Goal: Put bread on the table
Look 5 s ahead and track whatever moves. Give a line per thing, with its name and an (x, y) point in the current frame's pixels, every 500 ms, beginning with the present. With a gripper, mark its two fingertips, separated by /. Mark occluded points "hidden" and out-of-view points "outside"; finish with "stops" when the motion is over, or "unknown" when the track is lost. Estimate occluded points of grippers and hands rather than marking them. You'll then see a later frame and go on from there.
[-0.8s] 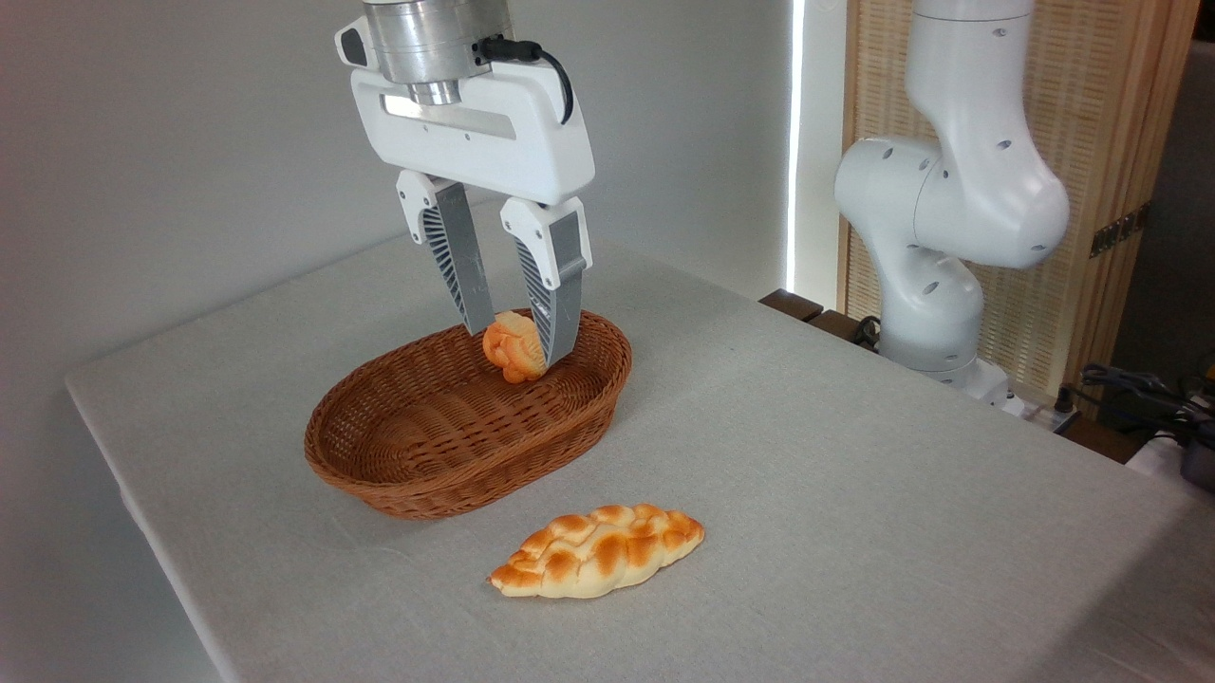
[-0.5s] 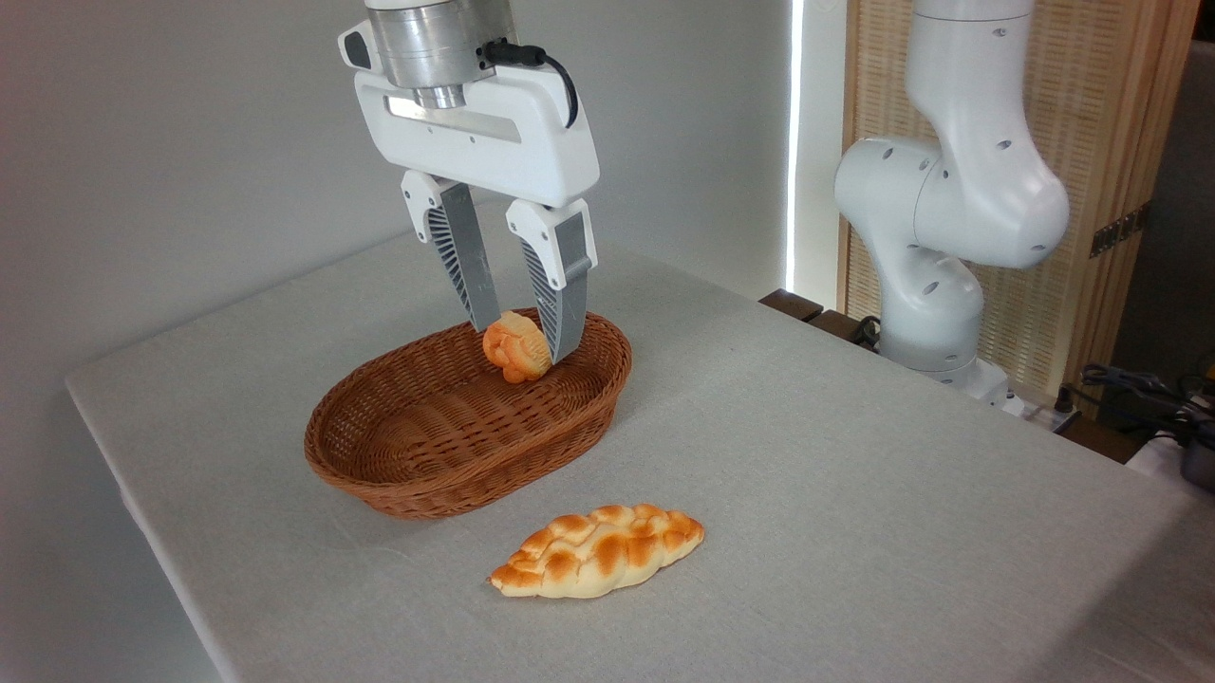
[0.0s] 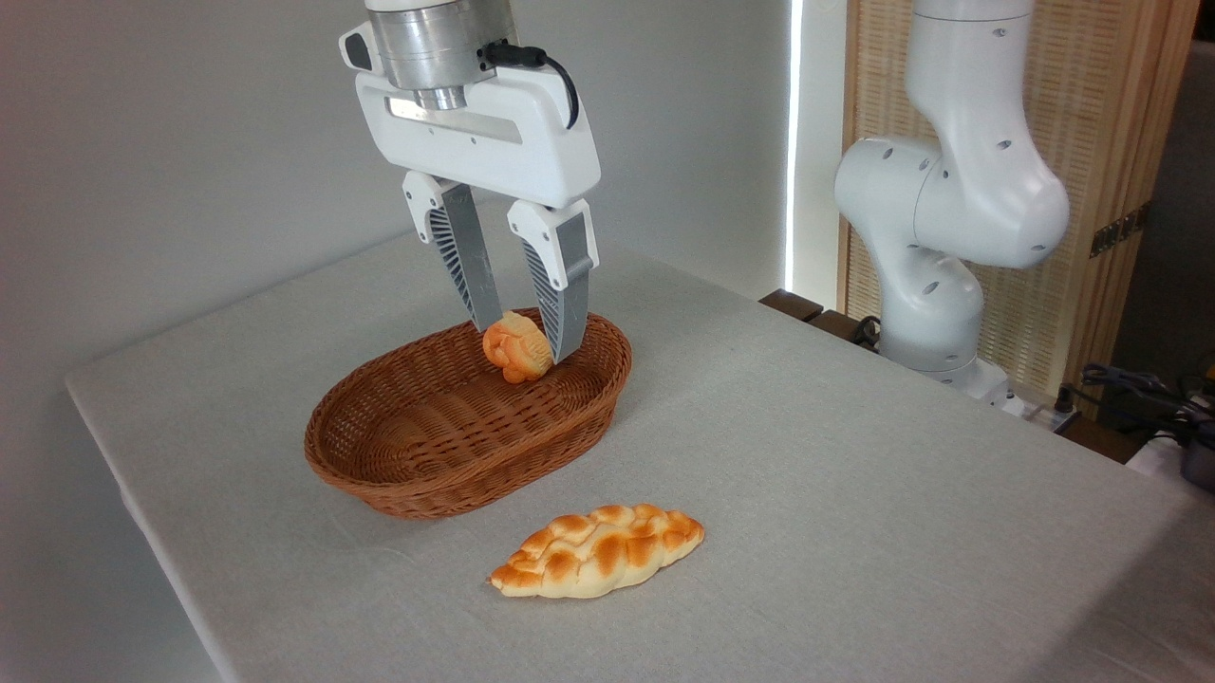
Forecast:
small round bread bun: (518, 347) (518, 347) (518, 347) (518, 347) (519, 348) (511, 345) (508, 341) (589, 355) (670, 370) (705, 337) (739, 304)
robot gripper: (486, 328)/(564, 359) (494, 328)/(568, 360) (486, 319)/(534, 353) (497, 324)/(535, 360) (502, 329)/(533, 360) (496, 330)/(521, 355) (494, 329)/(518, 346) (572, 341)/(601, 361) (649, 353)/(683, 376) (573, 341)/(611, 369) (496, 329)/(538, 362)

